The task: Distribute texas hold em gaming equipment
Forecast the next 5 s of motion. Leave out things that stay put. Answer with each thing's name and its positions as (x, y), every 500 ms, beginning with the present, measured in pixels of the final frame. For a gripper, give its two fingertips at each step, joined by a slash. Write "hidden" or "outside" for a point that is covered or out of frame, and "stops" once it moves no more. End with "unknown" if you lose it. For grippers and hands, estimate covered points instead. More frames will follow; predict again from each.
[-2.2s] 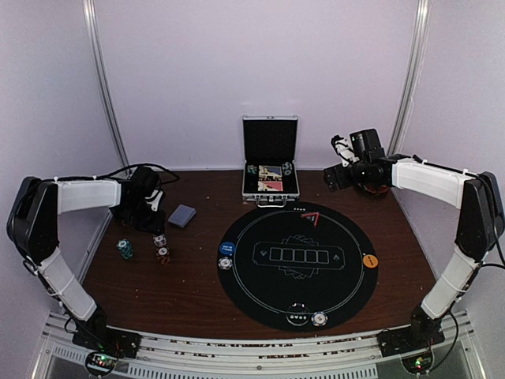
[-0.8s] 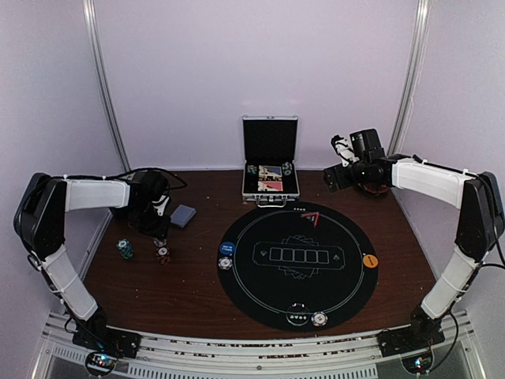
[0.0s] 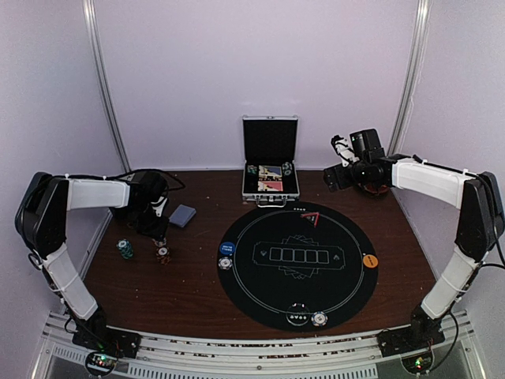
white and blue poker chip: (159, 238) hidden hidden hidden hidden hidden hidden hidden hidden hidden (299, 266)
left gripper: (153, 238)/(165, 238) (153, 239)/(165, 239) (153, 239)/(165, 239) (153, 239)/(165, 239) (153, 238)/(165, 238) (157, 230)/(169, 231) (199, 219)/(210, 220) (270, 255)/(281, 248) (294, 271)/(306, 261) (283, 261)/(296, 247) (223, 234)/(238, 222)
right gripper: (325, 173)/(331, 190) (325, 173)/(331, 190) (325, 173)/(331, 190) (325, 173)/(331, 190) (325, 173)/(331, 190) (325, 173)/(331, 190) (329, 172)/(333, 189) (340, 162)/(344, 179) (342, 159)/(346, 177) (333, 169)/(339, 184) (303, 212)/(317, 222)

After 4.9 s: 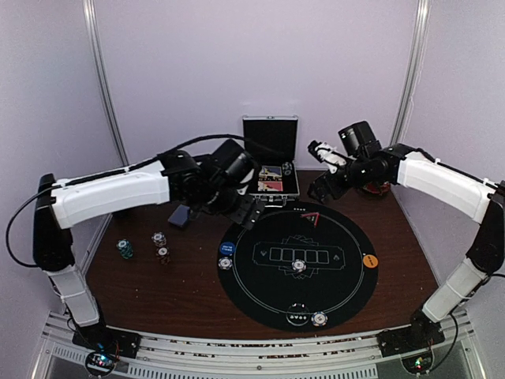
white and blue poker chip: (299, 266) (299, 266) hidden hidden (299, 266) (304, 263) (338, 231) (357, 235) (360, 235) (363, 236) (366, 240)
left gripper: (247, 228)/(260, 209) (169, 248)/(186, 250) (169, 245)/(186, 248) (167, 245)/(184, 247) (166, 243)/(182, 246) (165, 242)/(182, 245) (165, 247)/(181, 250) (162, 254)/(179, 257) stops
right gripper: (309, 191)/(322, 203) (290, 260)/(305, 266) (291, 267)/(305, 272) (292, 266)/(305, 271) (293, 265)/(305, 269) (298, 261)/(310, 266) (333, 228)/(343, 235) (352, 231)/(363, 238) (356, 231)/(366, 238) (358, 233)/(369, 240) (361, 236)/(371, 243)

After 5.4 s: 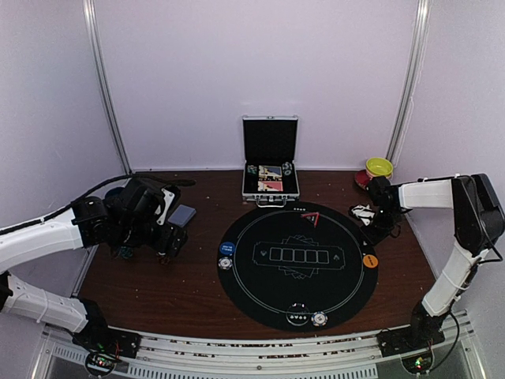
left gripper: (159, 253)/(176, 256) (159, 253)/(176, 256) (159, 253)/(176, 256) (159, 255)/(176, 258) (146, 244)/(164, 249) (122, 233)/(143, 234) (112, 239)/(134, 238) (113, 242)/(132, 240) (115, 244)/(130, 242) stops
right gripper: (361, 239)/(372, 246) (361, 242)/(372, 249) (360, 242)/(373, 251) (333, 202)/(348, 212) (300, 211)/(316, 223) (295, 218)/(311, 231) stops

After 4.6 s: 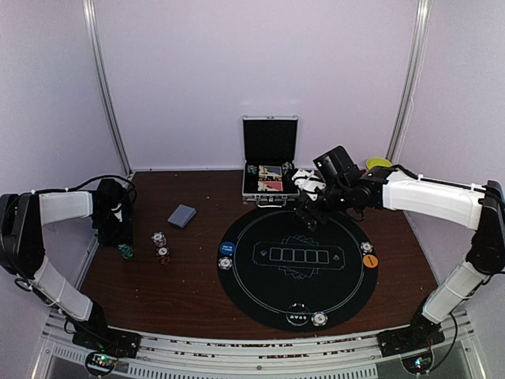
green poker chip: (123, 245) (123, 245) hidden hidden hidden hidden hidden hidden hidden hidden (227, 276)
left gripper: (116, 246)/(129, 244) (115, 245)/(129, 243) (113, 241)/(126, 239) (137, 233)/(150, 232) (190, 252)/(202, 249) (218, 275)/(229, 271) (221, 279)/(233, 275) (222, 279)/(234, 275) (222, 280)/(234, 275) (219, 277)/(235, 273) (198, 255)/(213, 256)

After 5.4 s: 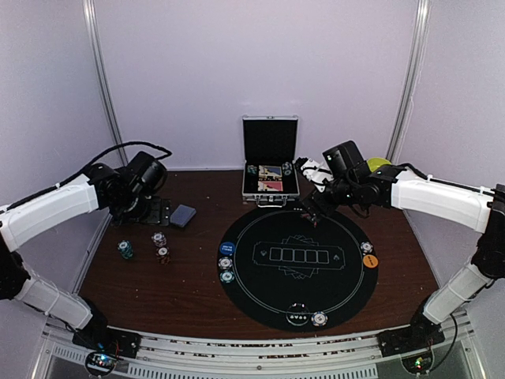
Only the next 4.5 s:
left gripper: (148, 223)/(166, 224) (121, 231)/(142, 231) (117, 243)/(138, 241) (117, 245)/(134, 243) (117, 246)/(131, 245) stops

